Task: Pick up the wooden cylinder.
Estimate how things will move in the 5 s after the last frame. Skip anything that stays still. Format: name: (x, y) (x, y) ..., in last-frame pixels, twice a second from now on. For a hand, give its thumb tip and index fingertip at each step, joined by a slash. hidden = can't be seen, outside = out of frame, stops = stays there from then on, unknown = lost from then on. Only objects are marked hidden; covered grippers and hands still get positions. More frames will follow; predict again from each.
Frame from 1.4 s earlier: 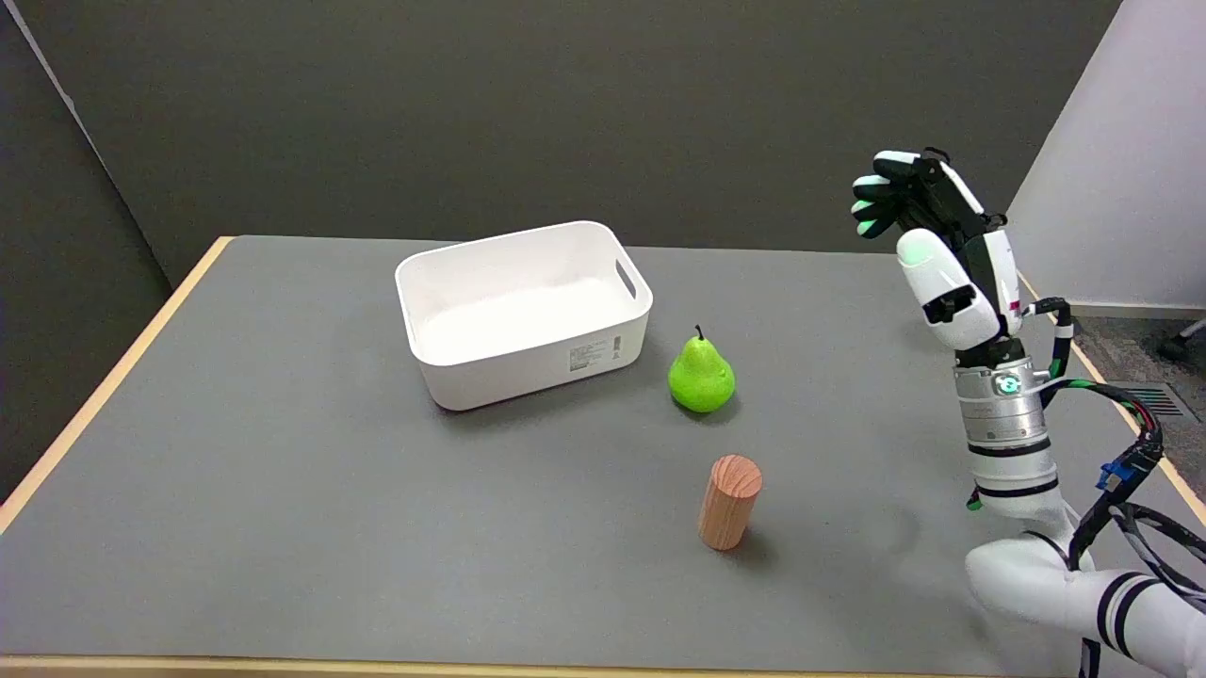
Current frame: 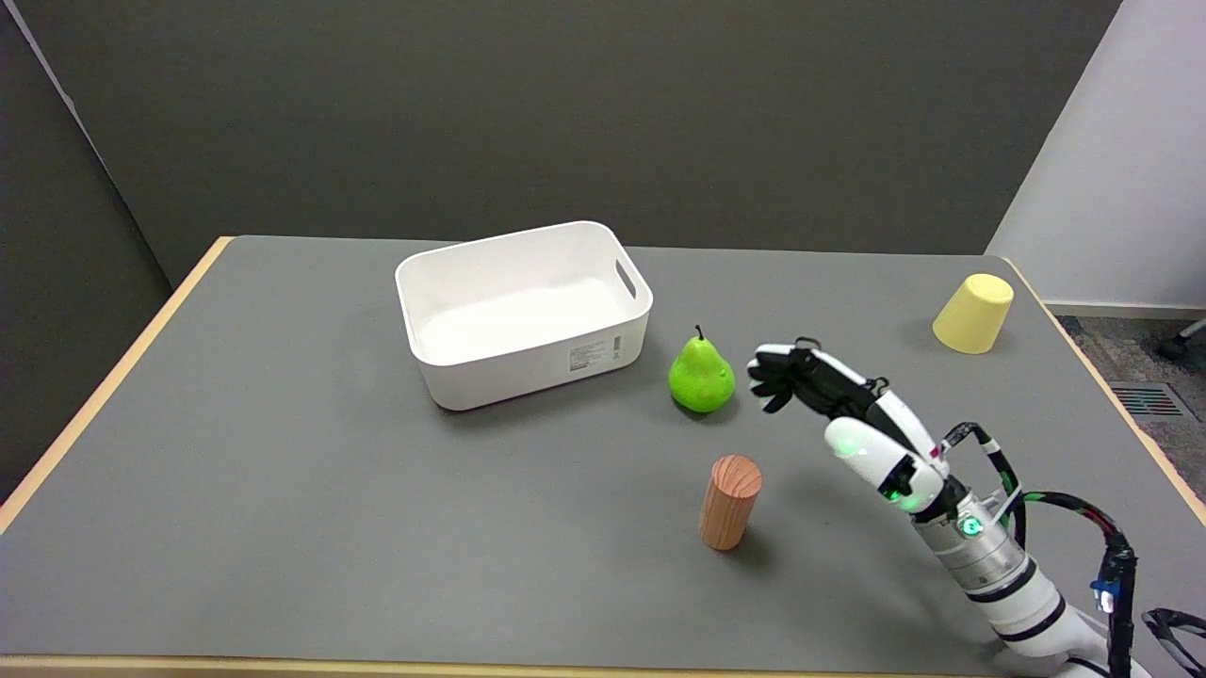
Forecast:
five-fingered robot hand: (833, 431)/(759, 352) (796, 457)/(727, 382) (768, 475)/(702, 409) (754, 484)/(689, 423) (742, 492)/(678, 435) (729, 502)/(671, 443) (715, 511)/(666, 443) (712, 508)/(668, 433) (710, 507)/(668, 428) (706, 508)/(666, 428) (701, 508)/(672, 443)

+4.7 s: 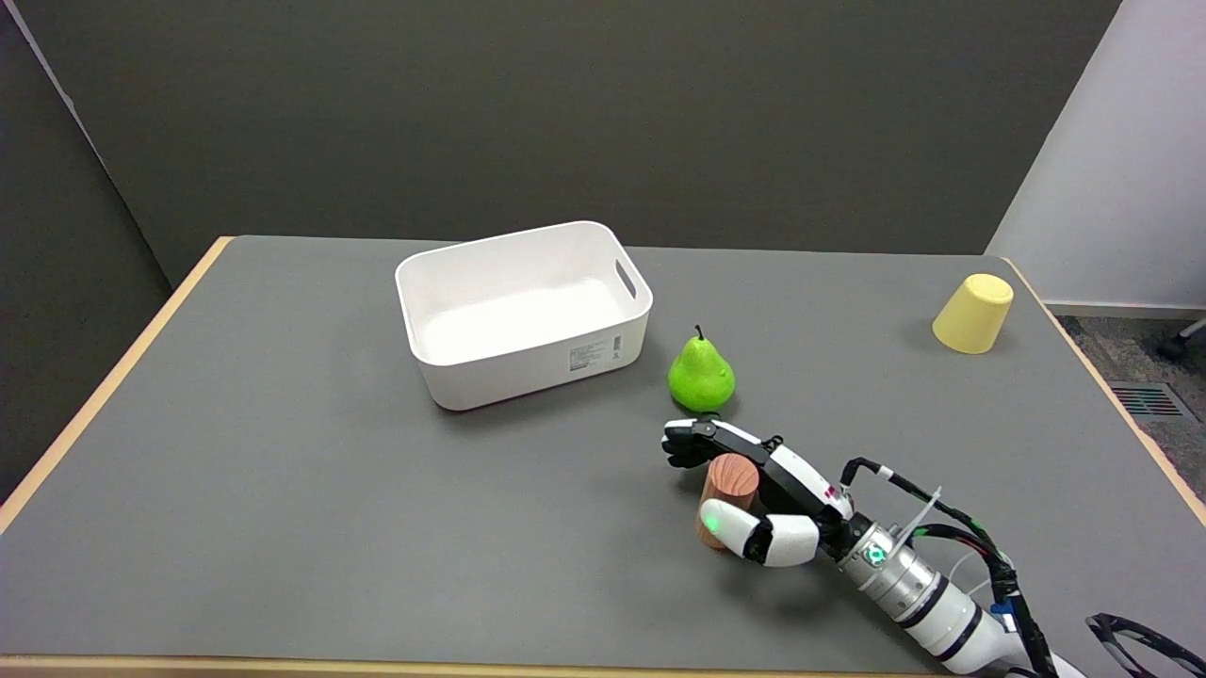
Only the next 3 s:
wooden cylinder: (726, 501) (729, 498) (733, 495) (741, 485) (748, 473) (751, 456) (752, 437)
five-fingered robot hand: (705, 508)/(665, 428) (699, 508)/(677, 453) (694, 507)/(689, 479) (698, 496)/(701, 480) (706, 482)/(710, 467) (702, 468)/(712, 446) (695, 456)/(710, 422)

